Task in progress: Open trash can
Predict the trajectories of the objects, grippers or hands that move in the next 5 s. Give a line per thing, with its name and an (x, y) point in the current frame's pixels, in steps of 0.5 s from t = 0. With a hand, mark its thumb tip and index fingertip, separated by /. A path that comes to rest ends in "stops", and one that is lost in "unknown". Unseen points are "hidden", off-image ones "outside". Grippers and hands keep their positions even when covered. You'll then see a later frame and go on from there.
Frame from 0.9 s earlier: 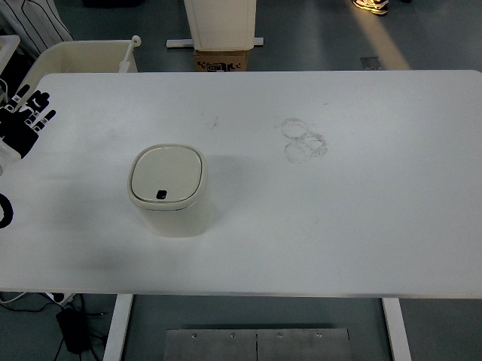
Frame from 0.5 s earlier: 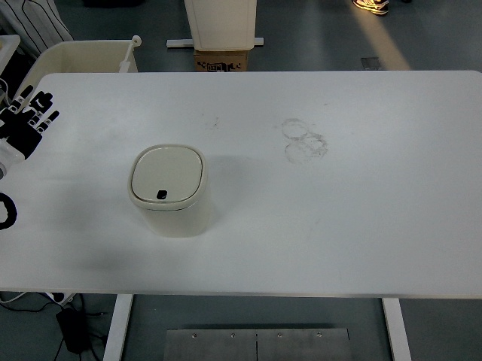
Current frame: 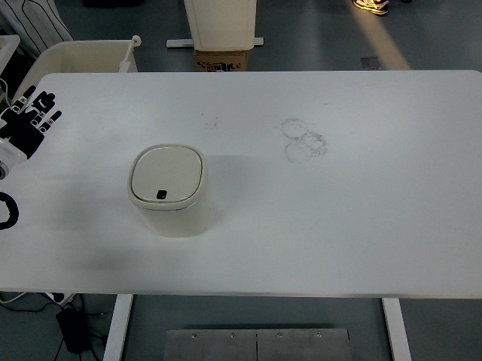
black and white robot hand: (53, 96)/(34, 86) (56, 98)/(37, 88) (59, 101)/(40, 92) (60, 54)/(46, 42) (100, 34)/(95, 6) (151, 109)/(164, 57) (166, 164)/(197, 103) (149, 183)/(194, 125) (138, 200)/(185, 145) (139, 211)/(187, 159) (138, 220)/(187, 168)

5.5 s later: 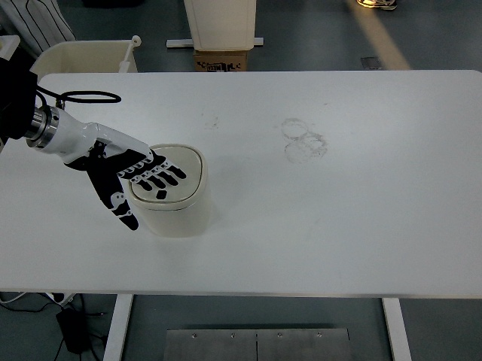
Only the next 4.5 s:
cream trash can lid: (166, 174) (166, 174) (166, 174) (165, 162) (165, 146) (165, 134) stops
black and white robot hand: (136, 228)/(185, 177) (136, 229)/(185, 178) (136, 231)/(184, 179) (137, 173)/(179, 124) (139, 102)/(174, 55) (140, 46)/(170, 1) outside outside outside (30, 78)/(9, 77)

